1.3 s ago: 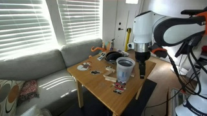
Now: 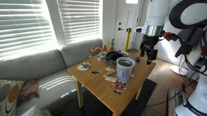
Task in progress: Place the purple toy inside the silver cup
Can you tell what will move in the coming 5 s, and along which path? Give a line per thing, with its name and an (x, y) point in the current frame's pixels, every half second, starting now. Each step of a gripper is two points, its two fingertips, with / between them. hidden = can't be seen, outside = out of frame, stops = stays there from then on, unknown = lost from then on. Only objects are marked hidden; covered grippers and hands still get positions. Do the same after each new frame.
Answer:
gripper: (142, 56)/(148, 63) (142, 54)/(151, 59) (139, 54)/(147, 60) (133, 53)/(141, 59) (132, 60)/(142, 65) (132, 61)/(142, 65) (132, 61)/(142, 65) (132, 61)/(142, 65) (131, 62)/(141, 67) (127, 64)/(137, 69) (126, 66)/(136, 71)

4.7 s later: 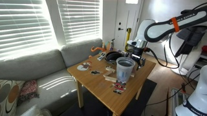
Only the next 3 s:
purple toy ball: hidden hidden hidden (133, 59) (131, 51) (128, 60) hidden
gripper: (127, 65)/(137, 70) (126, 67)/(135, 71) (128, 69)/(133, 71) (130, 60)/(135, 62) (129, 50)/(134, 54) (125, 60)/(131, 63) (122, 58)/(134, 65)

